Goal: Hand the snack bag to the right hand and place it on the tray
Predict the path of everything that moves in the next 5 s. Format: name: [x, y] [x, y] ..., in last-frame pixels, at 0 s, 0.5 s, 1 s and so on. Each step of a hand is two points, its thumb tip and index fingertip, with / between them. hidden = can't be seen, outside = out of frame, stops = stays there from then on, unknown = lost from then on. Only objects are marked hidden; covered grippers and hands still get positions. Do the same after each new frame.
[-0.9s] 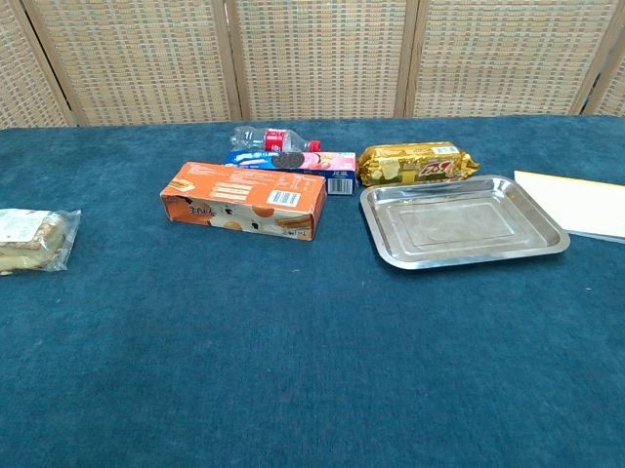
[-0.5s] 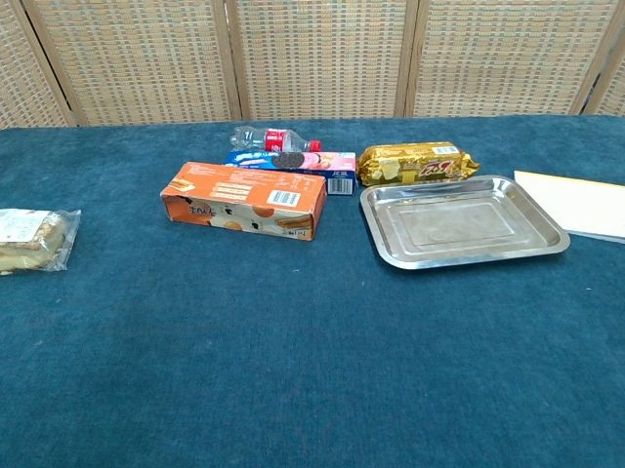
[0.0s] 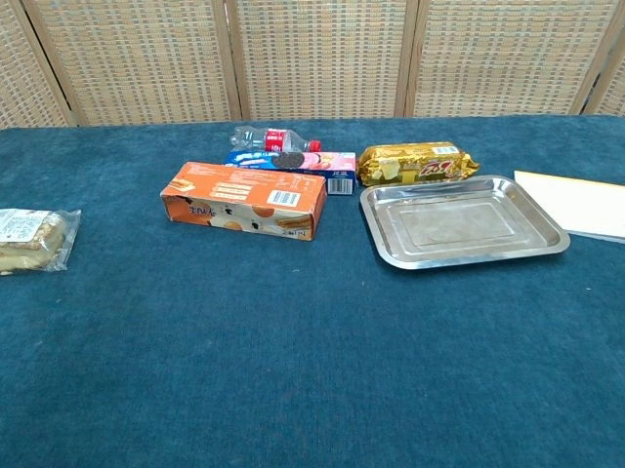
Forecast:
clear snack bag with white label: [19, 241] [19, 242] [173, 221] [299, 302] [325, 328] [325, 330] [325, 330] [344, 335] [350, 279] [399, 169] [432, 184]
left robot hand: outside [13, 261]/[35, 211] [165, 244]/[196, 180] [273, 302]/[347, 236] [153, 203]/[220, 104] outside outside outside outside outside outside
right robot hand: outside outside outside outside outside [585, 318]/[436, 225] [458, 329]/[305, 318] [410, 324]/[289, 338] [392, 269]/[295, 271] [434, 171]/[367, 145] [459, 190]/[415, 159]

